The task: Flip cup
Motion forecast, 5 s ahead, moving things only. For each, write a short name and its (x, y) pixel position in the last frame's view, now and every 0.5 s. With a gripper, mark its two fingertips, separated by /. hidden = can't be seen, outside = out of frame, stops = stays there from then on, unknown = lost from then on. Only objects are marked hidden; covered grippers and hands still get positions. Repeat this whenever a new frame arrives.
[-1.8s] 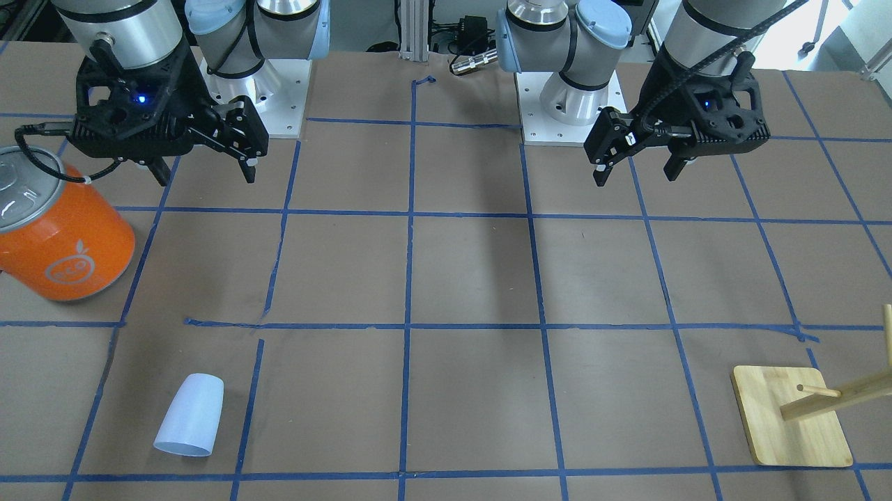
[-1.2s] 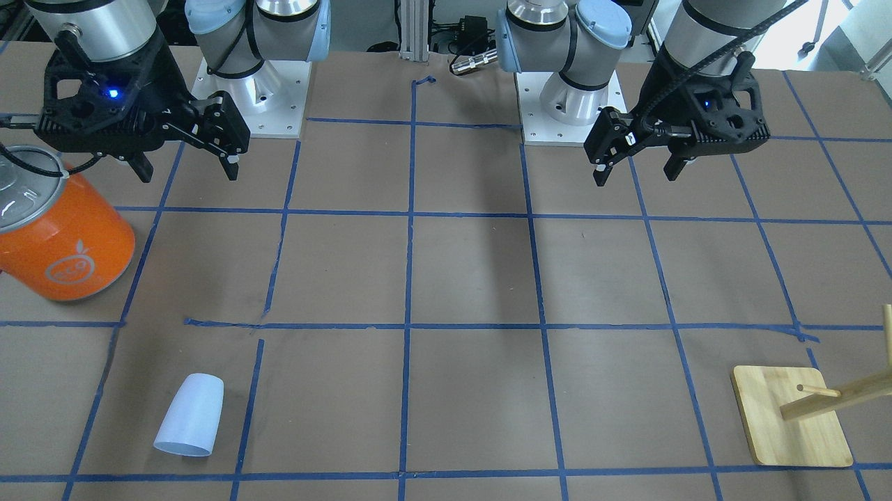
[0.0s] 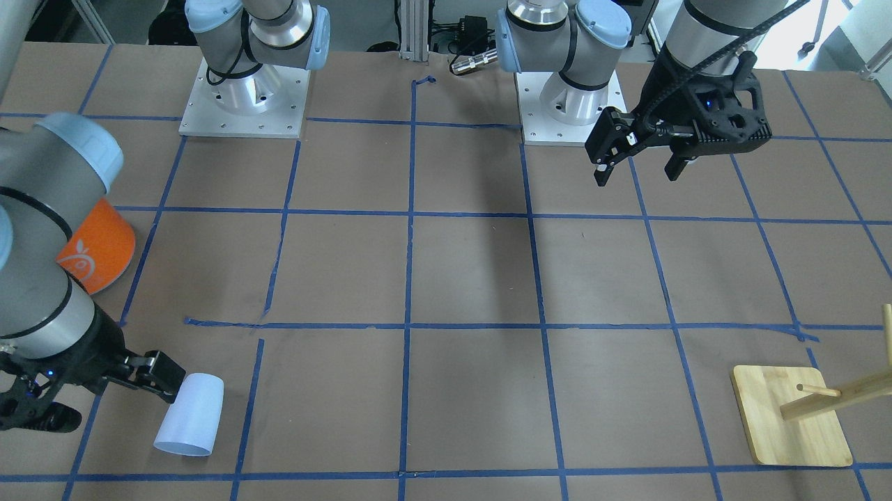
light blue cup: (191, 415) (191, 415) (192, 415) (193, 415) (203, 412) (252, 395) (333, 355) (404, 321) (430, 317) (438, 317) (441, 317)
robot's left gripper: (665, 177)/(601, 183) (667, 177)/(602, 183) (668, 177)/(604, 184) (672, 178)/(608, 184) (672, 178)/(607, 185) (671, 178)/(607, 185) (698, 180)/(633, 189) (732, 179)/(668, 191) stops
robot's right gripper: (171, 395)/(105, 388) (186, 427)/(125, 421) (206, 428)/(148, 423) (217, 437)/(161, 434) (224, 435)/(172, 435) (252, 403)/(197, 416) (383, 333)/(343, 368) (435, 303)/(417, 345) (458, 297)/(451, 336) stops

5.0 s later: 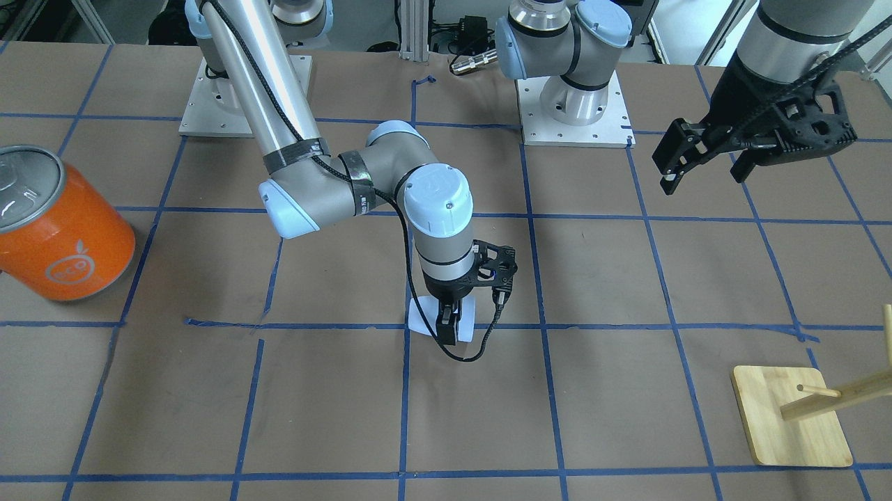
light blue cup: (442, 317) (443, 318) (445, 318) (446, 319) (446, 319) (446, 319) (446, 319) (446, 319) (471, 328) (511, 342) (551, 357)
robot's left gripper: (731, 179)/(667, 191) (729, 179)/(666, 190) (719, 189)/(656, 199) (635, 244)/(580, 244) (540, 296)/(496, 290) (492, 316)/(449, 310) (482, 317)/(440, 311) (474, 316)/(436, 311) (461, 317)/(442, 316) (469, 332)/(465, 333) (518, 347)/(515, 348)
robot's right gripper: (459, 290)/(453, 335) (457, 287)/(450, 332) (442, 261)/(429, 308) (346, 221)/(308, 270) (295, 208)/(229, 244) (263, 186)/(186, 211) (238, 162)/(155, 176) (241, 159)/(161, 164) stops

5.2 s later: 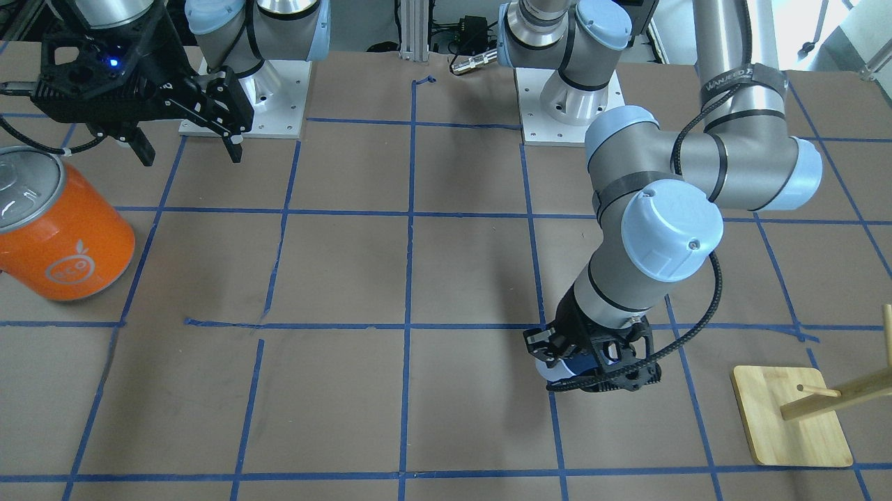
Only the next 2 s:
light blue cup: (566, 362) (596, 374) (626, 386) (640, 390) (640, 389)
robot's left gripper: (549, 360)/(546, 361) (621, 395)/(618, 396) (632, 402)/(629, 402) (642, 395)/(619, 400) (675, 349)/(615, 359)

